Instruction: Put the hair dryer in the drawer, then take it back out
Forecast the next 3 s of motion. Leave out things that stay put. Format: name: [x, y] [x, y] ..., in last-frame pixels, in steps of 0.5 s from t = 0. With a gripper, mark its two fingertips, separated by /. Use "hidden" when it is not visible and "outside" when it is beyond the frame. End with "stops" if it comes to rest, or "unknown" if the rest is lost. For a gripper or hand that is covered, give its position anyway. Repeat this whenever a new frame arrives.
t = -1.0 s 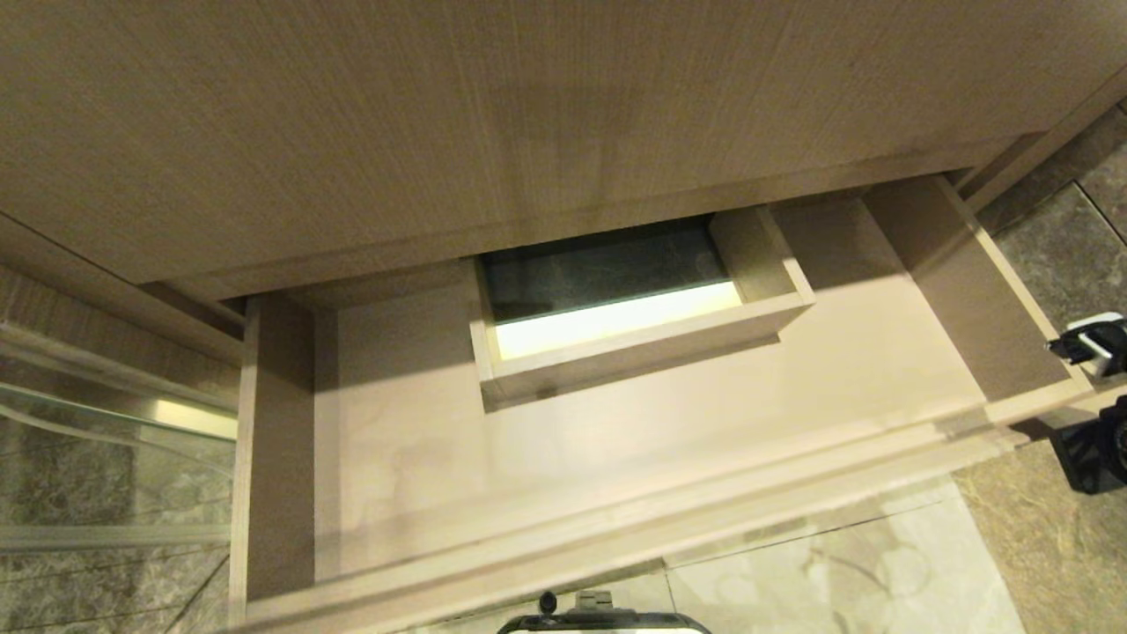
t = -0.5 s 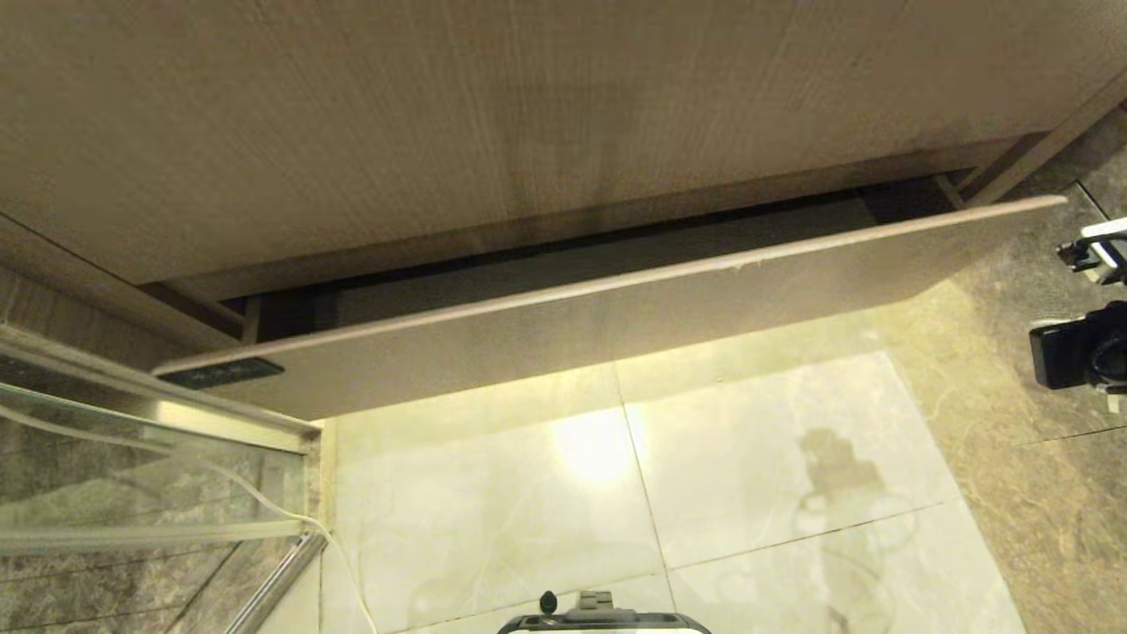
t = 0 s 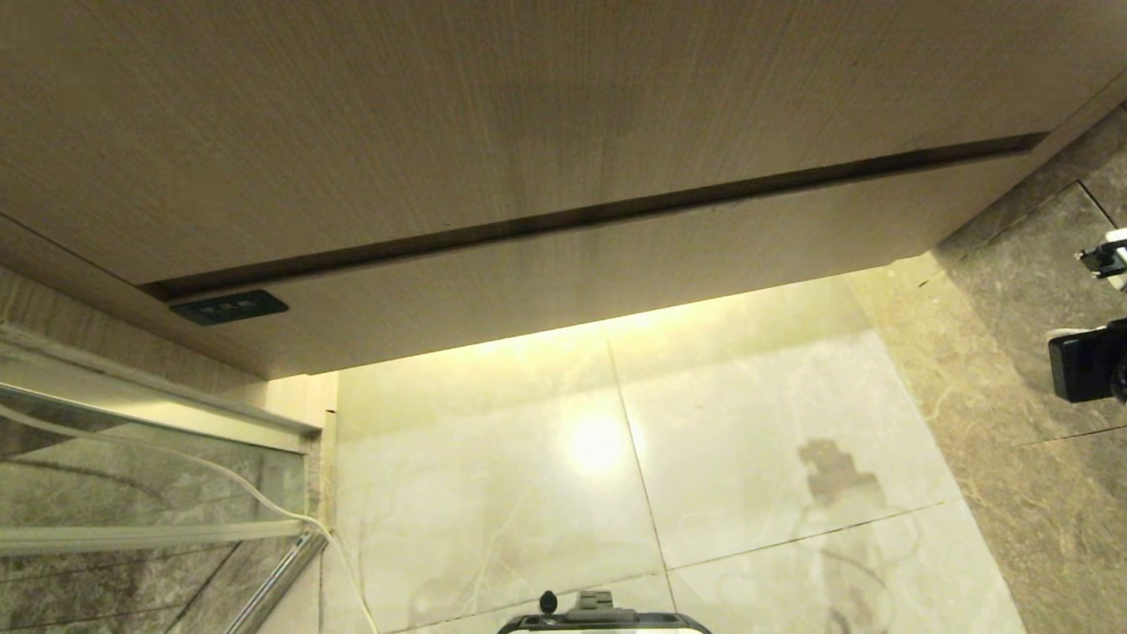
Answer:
robot's right gripper: [1060, 339]/[1063, 338] outside outside outside outside stops

